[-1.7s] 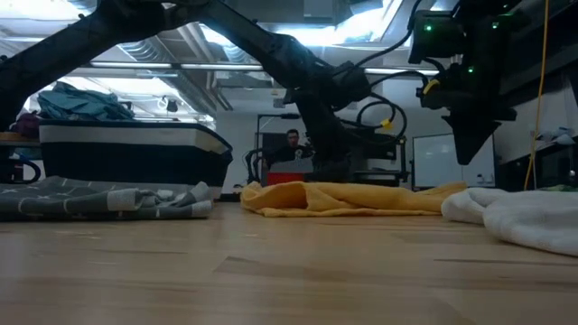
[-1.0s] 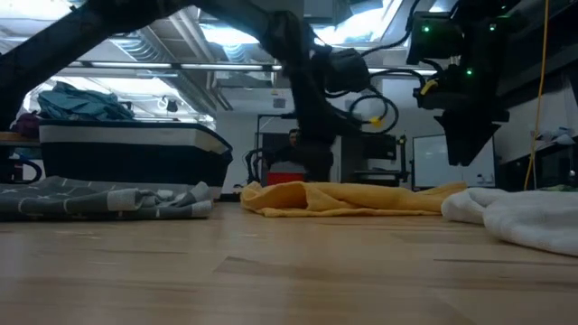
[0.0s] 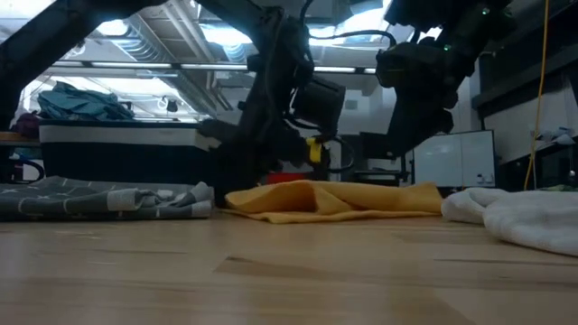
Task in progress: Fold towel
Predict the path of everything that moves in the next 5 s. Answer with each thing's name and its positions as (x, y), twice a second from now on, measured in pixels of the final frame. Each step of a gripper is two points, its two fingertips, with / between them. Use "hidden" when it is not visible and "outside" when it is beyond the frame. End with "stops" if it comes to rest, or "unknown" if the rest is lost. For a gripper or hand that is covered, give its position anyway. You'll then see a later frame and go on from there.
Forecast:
yellow towel: (335, 200) (363, 207) (379, 211) (379, 211) (379, 211) (379, 211) (379, 211) (379, 211) (376, 209) (369, 205) (377, 204)
robot's left gripper: (230, 213)/(217, 210) (282, 235)/(252, 231) (295, 166)/(269, 163) (255, 187)/(231, 183) (263, 200)/(239, 198) (330, 188)/(306, 189) (363, 174)/(348, 174) (297, 191)/(277, 194) (283, 193)/(274, 195) (280, 193)/(275, 194) (277, 194)/(275, 194)
robot's right gripper: (387, 146)/(395, 157) (405, 137)/(409, 156) (402, 125)/(409, 149) (423, 107)/(428, 136) (420, 143)/(425, 168) (432, 154)/(435, 179) (433, 151)/(436, 178) (398, 141)/(430, 174) (360, 184)/(401, 219) (368, 195)/(372, 198) (354, 137)/(355, 138)

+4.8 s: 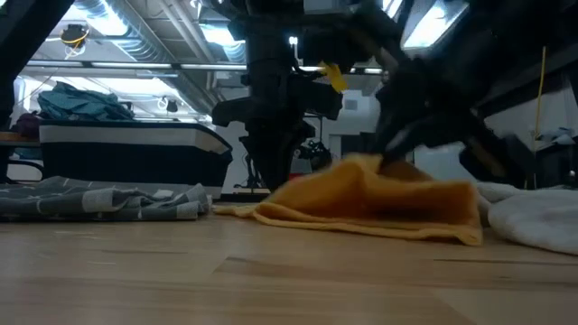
yellow towel: (366, 203) (394, 205) (423, 208) (422, 213) stops
robot's left gripper: (278, 194)/(276, 194) (268, 194)/(267, 194) (266, 194)/(264, 194) (264, 194)/(261, 194) (305, 187)/(303, 188) (332, 167)/(333, 168) (355, 166)/(362, 162) (367, 180)/(373, 177) (369, 192)/(370, 191) (365, 194)/(366, 194) (359, 195)/(366, 193)
robot's right gripper: (358, 170)/(359, 172) (451, 156)/(453, 157) (553, 195)/(562, 199) (547, 207)/(561, 214) (533, 200)/outside (500, 177)/(576, 220) (499, 177)/(576, 220) (499, 177)/(575, 220) (480, 170)/(553, 214) (476, 169)/(548, 213) (473, 169)/(544, 213)

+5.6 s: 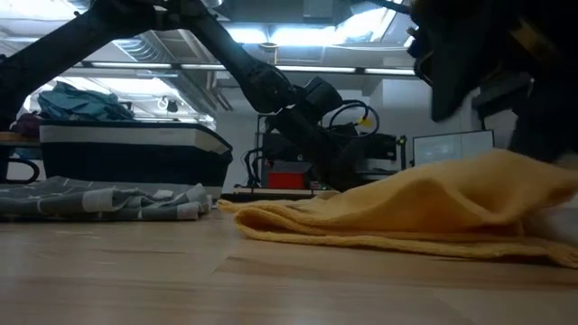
yellow towel: (415, 209) (408, 206) (386, 204) (364, 203) (371, 205) (381, 207) (385, 208) stops
grey patterned towel: (98, 201) (98, 201) (98, 201) (98, 201) (98, 201) (98, 201) (96, 202) (81, 203) stops
robot's left gripper: (359, 197)/(363, 197) (352, 206)/(352, 206) (328, 213)/(328, 213) (288, 219)/(288, 221) (288, 219)/(289, 223) (292, 195)/(292, 197) (227, 200)/(224, 199) (165, 211)/(155, 209) (221, 215)/(197, 218) (204, 211)/(166, 218) (192, 216)/(144, 228)
robot's right gripper: (432, 119)/(505, 180) (399, 106)/(462, 168) (404, 105)/(469, 168) (384, 107)/(420, 163) (454, 146)/(497, 186) (464, 123)/(489, 155) (454, 110)/(471, 148) (488, 124)/(458, 145) (467, 115)/(447, 141) (490, 144)/(447, 161) (529, 188)/(469, 186)

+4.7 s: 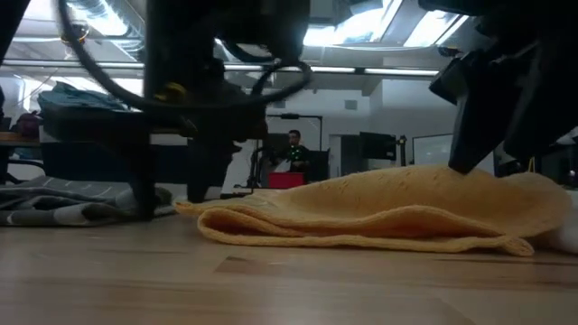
yellow towel: (385, 211) (388, 209) (400, 208) (401, 206) (398, 208) (394, 211) (389, 214) (391, 198) (395, 177) (379, 153) (363, 136)
robot's left gripper: (185, 212)/(142, 220) (215, 213)/(170, 230) (227, 211)/(178, 232) (258, 172)/(211, 197) (262, 174)/(211, 198) (268, 223)/(220, 250) (267, 227)/(230, 253) (245, 240)/(243, 241) (255, 164)/(255, 165) (238, 118)/(238, 118) (285, 88)/(285, 88)
robot's right gripper: (503, 158)/(453, 171) (528, 194)/(469, 188) (524, 191)/(460, 183) (555, 197)/(473, 187) (556, 225)/(471, 208) (537, 243)/(462, 219) (518, 258)/(473, 245) (489, 243)/(486, 243) (477, 178)/(476, 179) (432, 71)/(432, 72) (429, 74)/(429, 74)

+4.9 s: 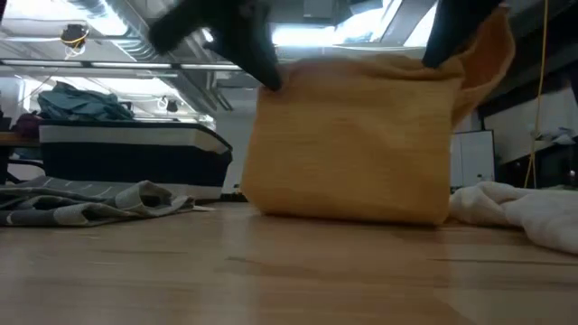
yellow towel: (363, 134) (363, 145) (361, 153) (368, 151) (380, 151) (387, 165) (393, 178) (399, 188) (400, 194) stops
robot's left gripper: (279, 85)/(279, 85) (309, 97)/(309, 97) (318, 114)/(318, 114) (332, 104)/(332, 104) (341, 105)/(341, 105) (357, 133)/(357, 133) (360, 151)/(360, 151) (345, 163)/(351, 172) (339, 173)/(345, 180) (327, 161)/(330, 166) (361, 159)/(363, 161)
robot's right gripper: (427, 67)/(427, 67) (433, 89)/(433, 89) (403, 105)/(403, 105) (407, 84)/(407, 84) (418, 105)/(418, 105) (429, 128)/(429, 128) (438, 154)/(439, 152) (440, 172)/(444, 162) (438, 183)/(448, 166) (431, 164)/(443, 152) (421, 147)/(437, 146)

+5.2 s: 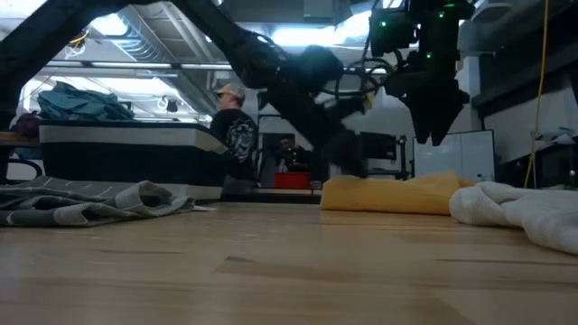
yellow towel: (400, 194) (385, 196) (373, 197) (377, 199) (376, 200) (374, 200) (374, 200) (374, 200) (370, 197) (350, 178) (339, 148)
robot's left gripper: (363, 176)/(366, 178) (310, 224)/(310, 225) (310, 231)/(308, 234) (317, 229)/(315, 234) (323, 205)/(320, 208) (276, 184)/(268, 183) (320, 184)/(310, 186) (306, 217)/(286, 225) (300, 216)/(298, 218) (254, 161)/(253, 161) (262, 107)/(262, 107)
robot's right gripper: (422, 144)/(437, 146) (412, 138)/(426, 145) (430, 163)/(429, 163) (446, 236)/(438, 214) (439, 227)/(436, 217) (438, 225)/(436, 221) (437, 225)/(436, 221) (439, 225)/(438, 222) (441, 226)/(440, 224) (408, 170)/(408, 170) (405, 90)/(405, 91)

